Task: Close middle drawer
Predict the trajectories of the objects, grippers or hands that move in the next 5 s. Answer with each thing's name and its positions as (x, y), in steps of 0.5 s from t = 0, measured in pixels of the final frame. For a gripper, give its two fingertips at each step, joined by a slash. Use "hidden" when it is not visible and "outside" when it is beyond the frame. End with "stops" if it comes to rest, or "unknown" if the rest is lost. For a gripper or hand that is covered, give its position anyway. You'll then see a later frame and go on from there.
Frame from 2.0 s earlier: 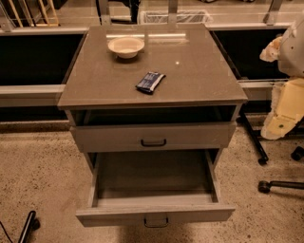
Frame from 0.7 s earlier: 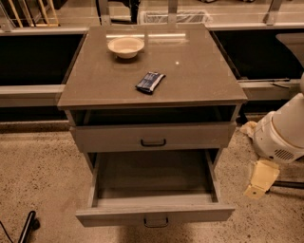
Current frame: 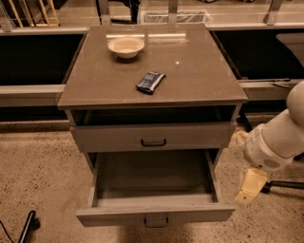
gray drawer with black handle: (155, 189) (155, 189) (155, 189) (155, 189) (155, 189) (155, 189) (155, 189) (155, 187) (155, 180) stops
robot gripper: (233, 137)/(238, 201) (215, 156)/(219, 213) (204, 167)/(208, 213) (197, 192)/(201, 210) (197, 202)/(199, 208) (193, 218)/(196, 225) (190, 233)/(193, 240) (185, 227)/(191, 241) (181, 202)/(199, 241) (181, 206)/(198, 241) (182, 215)/(191, 235)

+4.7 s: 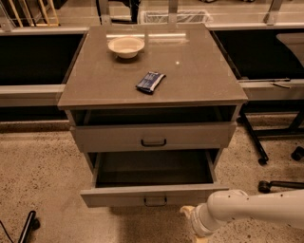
gray drawer with black handle: (154, 178) (154, 178) (154, 178) (154, 178) (154, 178) (154, 170) (154, 167) stops
robot gripper: (181, 210)/(197, 241) (183, 217)/(188, 231) (182, 213)/(184, 219) (180, 206)/(182, 211) (180, 202)/(181, 208) (183, 183)/(185, 221) (181, 180)/(184, 223) (178, 186)/(180, 215) (176, 193)/(177, 198) (175, 185)/(176, 196) (175, 180)/(176, 199)

